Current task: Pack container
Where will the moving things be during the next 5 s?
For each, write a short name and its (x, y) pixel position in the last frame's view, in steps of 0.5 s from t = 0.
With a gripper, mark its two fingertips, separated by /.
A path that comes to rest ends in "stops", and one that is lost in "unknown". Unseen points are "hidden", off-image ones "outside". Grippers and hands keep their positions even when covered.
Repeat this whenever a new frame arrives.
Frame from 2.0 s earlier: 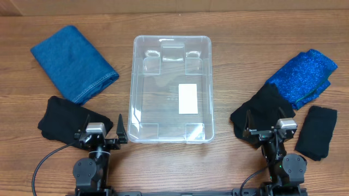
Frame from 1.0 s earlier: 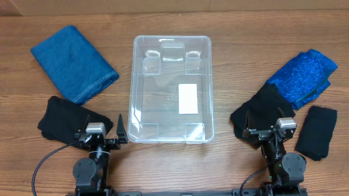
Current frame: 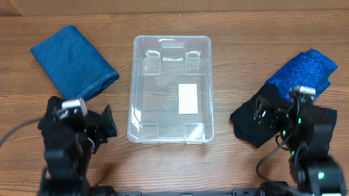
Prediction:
sparkly blue cloth: (302, 78) (302, 78) (302, 78) (302, 78) (302, 74) (305, 53) (202, 68) (158, 81) (160, 88) stops
robot's left gripper: (76, 112)/(109, 107) (77, 109)/(110, 103) (77, 108)/(110, 103) (80, 107)/(112, 101) stops
robot's right gripper: (258, 97)/(287, 104) (280, 84)/(307, 99) (308, 75)/(322, 96) (307, 83)/(321, 103) (299, 84)/(305, 94) (311, 59)/(312, 61) (210, 63)/(212, 63) (159, 76)/(162, 76) (154, 86)/(176, 85) (230, 38)/(264, 46) (280, 106)/(296, 128)

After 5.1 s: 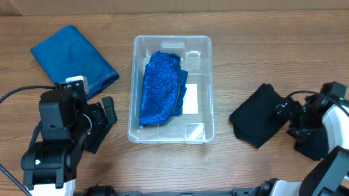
wide folded black cloth: (262, 115) (257, 114) (257, 114) (243, 103) (219, 85) (198, 74) (180, 73) (179, 75) (187, 79) stops
robot's right gripper: (271, 111)/(286, 132) (256, 112)/(268, 127) (260, 114)/(272, 136) (261, 113)/(263, 117) (250, 77)/(251, 78) (194, 76)/(196, 76) (167, 69)/(168, 68) (183, 80)/(184, 79) (189, 75)/(199, 76) (187, 55)/(202, 56) (176, 89)/(180, 89)

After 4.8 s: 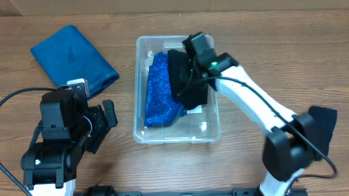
small folded black cloth: (316, 133) (316, 133) (316, 133) (316, 133) (316, 133) (306, 125) (257, 77) (184, 88) (162, 109) (163, 113) (164, 113)
robot's right gripper: (182, 72)/(187, 72) (182, 78)/(191, 77) (327, 79)/(343, 102) (321, 133)/(326, 160) (320, 129)/(326, 154) (311, 131)/(312, 133) (276, 71)/(277, 72) (181, 91)/(182, 92) (163, 108)/(165, 109) (165, 112)/(177, 119) (170, 100)/(183, 95)

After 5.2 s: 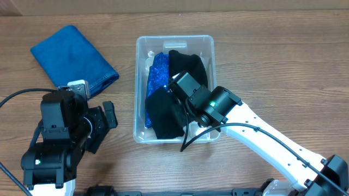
long folded black cloth: (75, 124) (75, 124) (75, 124) (75, 124) (75, 124) (75, 124) (80, 115) (92, 112) (136, 76) (180, 103) (190, 110)
robot's left gripper: (81, 111)/(112, 105) (81, 111)/(112, 105) (81, 112)/(113, 105) (71, 119)/(101, 106) (61, 159)/(71, 131) (73, 149)/(84, 127) (78, 128)/(86, 115) (94, 116)/(95, 115) (137, 87)/(139, 87) (178, 104)/(180, 105) (170, 104)/(187, 109)
robot's right gripper: (181, 110)/(183, 109) (173, 130)/(173, 130) (173, 136)/(175, 134) (237, 64)/(265, 64) (247, 65)/(274, 70) (247, 66)/(274, 70) (247, 66)/(274, 71) (247, 66)/(274, 71) (247, 67)/(274, 71) (274, 65)/(300, 76) (273, 65)/(299, 76)

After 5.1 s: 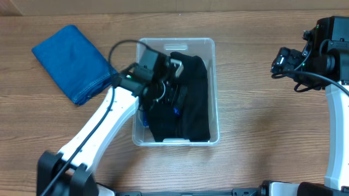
folded blue denim: (75, 64) (75, 64) (75, 64) (75, 64) (75, 64) (93, 61) (123, 56) (154, 50) (170, 56) (177, 68) (184, 81)
robot's left gripper: (166, 91)/(188, 98) (185, 105)/(185, 105) (164, 94)/(176, 100) (33, 98)/(51, 76) (49, 90)/(63, 75) (82, 66)/(84, 62) (88, 67)/(89, 65) (77, 28)/(79, 27) (178, 69)/(181, 69) (180, 66)/(182, 65) (177, 73)/(180, 72)
robot's right gripper: (273, 65)/(299, 76) (273, 65)/(299, 76) (273, 65)/(299, 76) (273, 65)/(300, 76) (273, 65)/(300, 75) (272, 67)/(299, 77) (272, 67)/(299, 78) (271, 70)/(298, 80) (276, 72)/(306, 84) stops

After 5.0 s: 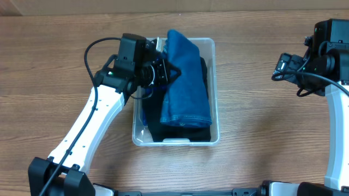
folded blue denim: (184, 81) (178, 85) (174, 88) (171, 89) stops
robot's left gripper: (177, 73)/(180, 72) (137, 84)/(158, 79) (162, 73)/(162, 73) (158, 72)/(158, 72) (178, 120)/(178, 120) (148, 79)/(176, 85) (78, 72)/(109, 63) (78, 121)/(111, 116) (86, 147)/(116, 140) stops
robot's right gripper: (276, 72)/(306, 84) (276, 72)/(306, 84) (276, 72)/(306, 84) (275, 72)/(305, 84) (275, 72)/(305, 84) (268, 64)/(298, 75) (237, 46)/(266, 50) (254, 107)/(284, 108) (251, 133)/(280, 135) (253, 110)/(285, 104) (243, 113)/(272, 109)

